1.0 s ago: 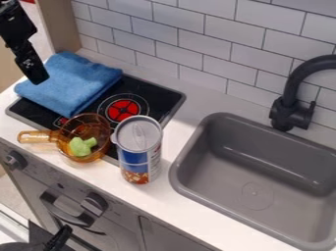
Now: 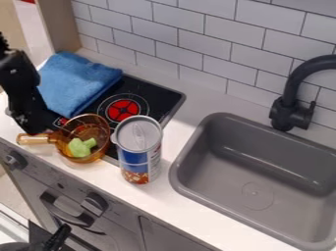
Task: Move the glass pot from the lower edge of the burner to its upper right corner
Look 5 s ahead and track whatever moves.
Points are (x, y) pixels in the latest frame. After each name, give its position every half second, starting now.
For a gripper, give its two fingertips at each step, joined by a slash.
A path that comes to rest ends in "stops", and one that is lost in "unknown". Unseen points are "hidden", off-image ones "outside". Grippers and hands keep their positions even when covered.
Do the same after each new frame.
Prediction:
amber glass pot: (75, 138) (75, 138) (75, 138) (75, 137) (72, 135) (72, 131) (73, 114) (89, 97) (116, 92) (134, 94) (139, 97)
green toy broccoli: (82, 147) (82, 147) (82, 147) (82, 146) (81, 141) (83, 138) (81, 117) (97, 100) (125, 93) (144, 94) (150, 98)
black robot gripper: (36, 133)/(48, 117) (39, 146)/(44, 125) (41, 149)/(45, 127) (45, 150)/(46, 130) (45, 147)/(45, 136) (46, 145)/(45, 136) (47, 128)/(45, 121) (67, 113)/(63, 106) (98, 107)/(93, 100) (120, 109)/(113, 102) (130, 114)/(114, 103)

